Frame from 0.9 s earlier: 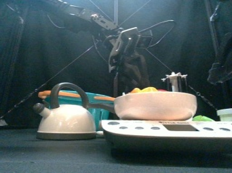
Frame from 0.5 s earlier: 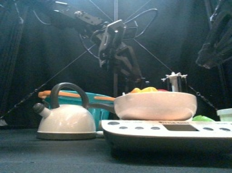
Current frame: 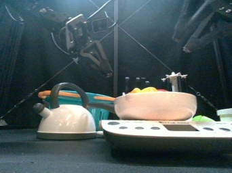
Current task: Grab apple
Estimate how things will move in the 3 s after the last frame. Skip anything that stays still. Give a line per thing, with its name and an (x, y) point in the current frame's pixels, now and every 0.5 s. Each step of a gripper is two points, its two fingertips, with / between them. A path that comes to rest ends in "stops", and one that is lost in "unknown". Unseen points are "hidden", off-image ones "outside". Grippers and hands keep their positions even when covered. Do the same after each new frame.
pale pink frying pan: (153, 105) (153, 105) (153, 105) (153, 105) (156, 103) (158, 103) (159, 103)
round yellow-orange toy food: (149, 96) (149, 96) (149, 96) (149, 96) (159, 92) (167, 92) (170, 92)
orange toy food wedge: (136, 95) (136, 95) (136, 95) (136, 95) (141, 92) stops
left gripper: (108, 75)/(111, 74) (87, 63)/(89, 61) (83, 58)/(86, 56) (83, 58)/(86, 56) (83, 59)/(85, 58) stops
right gripper: (175, 39)/(186, 50) (156, 44)/(171, 58) (155, 69)/(173, 82) (150, 84)/(173, 94) (147, 92)/(175, 100) (148, 95)/(175, 102) (149, 96)/(174, 102)

